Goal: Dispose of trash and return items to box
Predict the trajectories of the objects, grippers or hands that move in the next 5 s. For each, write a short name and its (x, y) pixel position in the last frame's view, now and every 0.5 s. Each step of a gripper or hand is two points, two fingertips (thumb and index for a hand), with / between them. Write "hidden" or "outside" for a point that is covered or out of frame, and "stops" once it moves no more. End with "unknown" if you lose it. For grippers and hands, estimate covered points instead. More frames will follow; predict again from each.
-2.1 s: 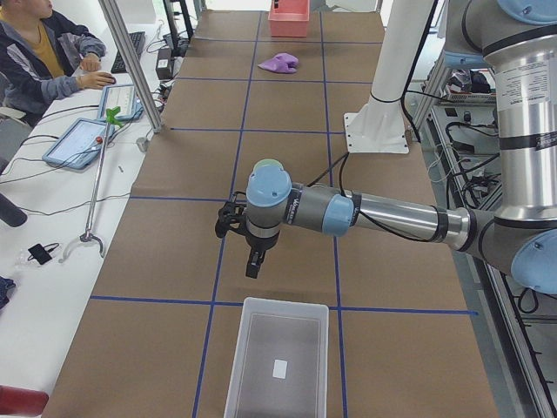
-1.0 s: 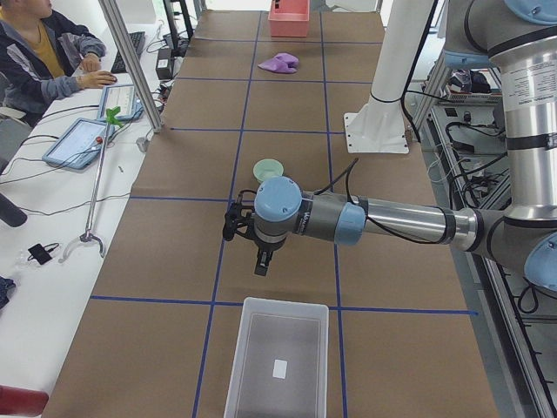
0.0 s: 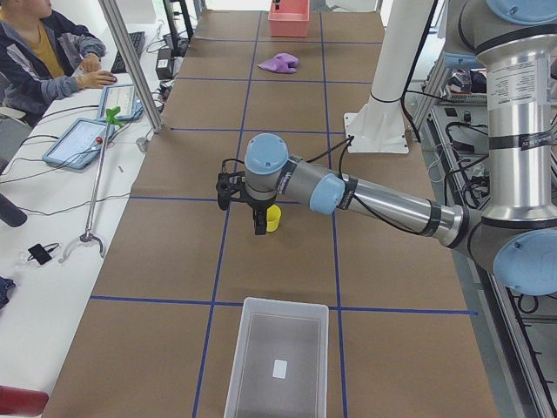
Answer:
pale green bowl: hidden (268, 172) (268, 172) (268, 172) (268, 172) (267, 171) (267, 170) (267, 169) (266, 166) (262, 161) (259, 190)
robot's left gripper: (258, 230)/(258, 201) (261, 190)/(256, 167) (270, 178)/(263, 160) (268, 187)/(260, 172) (269, 187)/(262, 174) (271, 176)/(270, 174) (273, 176)/(273, 176) (274, 183)/(268, 171) (272, 184)/(268, 177) (271, 174)/(271, 174) (264, 185)/(264, 184)

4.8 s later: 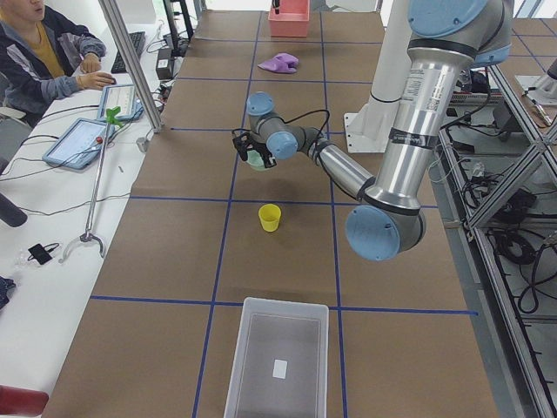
pale green bowl: (260, 158) (258, 223) (264, 269) (274, 303) (284, 337) (285, 351) (284, 360) stops
purple cloth: (279, 64) (279, 64) (279, 64) (279, 64) (279, 64) (279, 64) (279, 64) (280, 64) (278, 55) (275, 38) (275, 24)
robot's left gripper: (267, 169)/(267, 168) (260, 224)/(260, 223) (258, 322)/(259, 321) (274, 359)/(274, 358) (285, 369)/(285, 368) (282, 374)/(283, 369) (276, 382)/(280, 352) (258, 362)/(260, 330) (233, 286)/(230, 258) (251, 232)/(245, 211) (267, 228)/(263, 209)
robot's right gripper: (278, 16)/(275, 10) (278, 17)/(275, 11) (276, 21)/(274, 15) (276, 30)/(275, 23) (277, 41)/(275, 33) (276, 58)/(275, 52) (279, 64)/(278, 57) (280, 64)/(279, 61) (278, 54)/(278, 53) (272, 28)/(272, 28) (272, 9)/(272, 9)

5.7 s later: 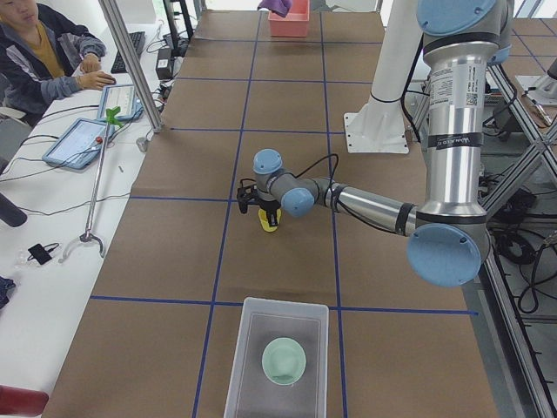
yellow cup: (270, 217) (265, 213) (258, 208) (254, 206) hidden hidden hidden hidden hidden hidden hidden
purple cloth: (276, 3) (281, 2) (289, 1) (292, 4) (291, 13) stops
hand on the left: (104, 75)/(115, 78) (104, 75)/(115, 78) (104, 75)/(115, 78) (104, 75)/(115, 78) (104, 75)/(115, 78) (104, 75)/(115, 78) (104, 75)/(115, 78) (88, 66)/(98, 67) (61, 49)/(69, 47) (43, 38)/(50, 34) outside
hand on the right: (84, 67)/(89, 71) (84, 67)/(89, 71) (84, 67)/(89, 71) (84, 67)/(89, 71) (84, 67)/(89, 71) (84, 67)/(89, 71) (84, 67)/(89, 71) (79, 55)/(84, 60) (72, 35)/(77, 39) (67, 21)/(71, 25) outside
robot's left gripper: (272, 229)/(271, 219) (274, 219)/(274, 218) (264, 208)/(264, 207) (258, 228)/(258, 227) (258, 282)/(258, 281) (272, 347)/(272, 346) (274, 395)/(274, 394) (270, 416)/(270, 416) outside outside/(275, 416) outside/(274, 407)
robot's right gripper: outside outside outside outside outside (279, 1)/outside (277, 7)/(277, 1) stops

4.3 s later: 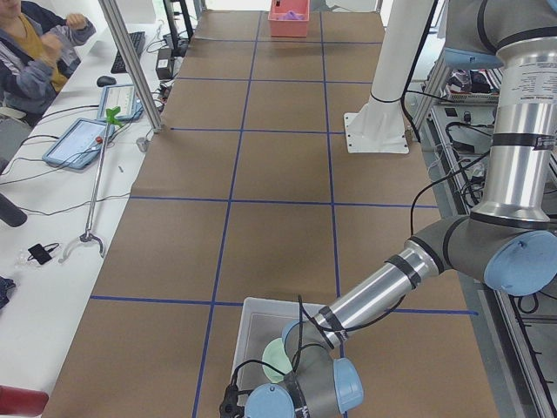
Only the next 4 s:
robot's left gripper: outside/(274, 416) outside/(276, 413) (253, 401)/(255, 373) (236, 303)/(237, 277) (242, 245)/(244, 222) (250, 247)/(255, 220) (261, 261)/(266, 234) (259, 263)/(264, 236) (256, 266)/(261, 239)

